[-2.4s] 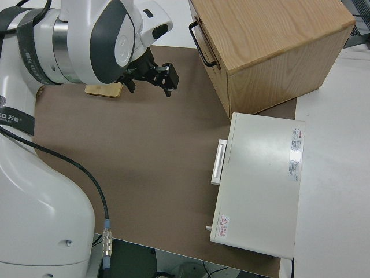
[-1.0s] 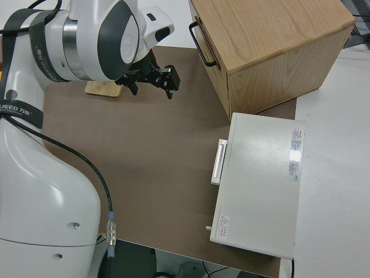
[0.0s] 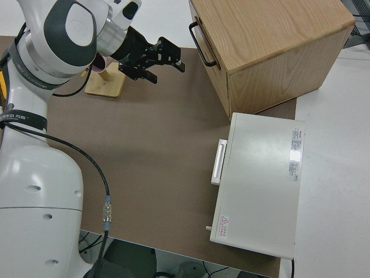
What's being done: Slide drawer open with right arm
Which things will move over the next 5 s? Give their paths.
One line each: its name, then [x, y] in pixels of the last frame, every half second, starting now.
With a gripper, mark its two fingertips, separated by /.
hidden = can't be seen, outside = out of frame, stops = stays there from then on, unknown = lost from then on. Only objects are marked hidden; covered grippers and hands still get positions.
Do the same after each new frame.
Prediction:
wooden drawer with black handle: [249, 35] [249, 35] [249, 35] [249, 35] [249, 35] [248, 35] [246, 36] [238, 39] [218, 47] [198, 55] [186, 60]
small green box: hidden hidden hidden hidden hidden hidden hidden hidden hidden [177, 73] [166, 77]
robot's right gripper: [185, 71]/[158, 81] [185, 49]/[170, 68] [181, 40]/[176, 61] [185, 34]/[186, 55] [196, 31]/[199, 52] [204, 37]/[205, 47] [205, 40]/[205, 44] [193, 44]/[193, 48] [167, 54]/[168, 58] [148, 62]/[149, 65] [135, 66]/[136, 69]

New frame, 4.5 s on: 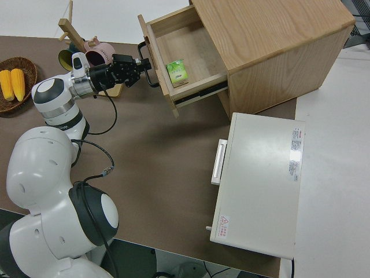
wooden drawer with black handle: [197, 56] [185, 60] [180, 63] [177, 65] stops
small green box: [177, 73] [165, 77] [159, 81] [157, 83] stops
robot's right gripper: [147, 62]/[148, 66] [135, 66]/[136, 69] [130, 67]/[132, 71] [122, 64]/[127, 73] [114, 58]/[123, 76] [109, 64]/[114, 80] [100, 66]/[96, 81] [106, 69]/[90, 76] [131, 73]/[104, 72] [168, 75]/[137, 71] [175, 77]/[143, 70]

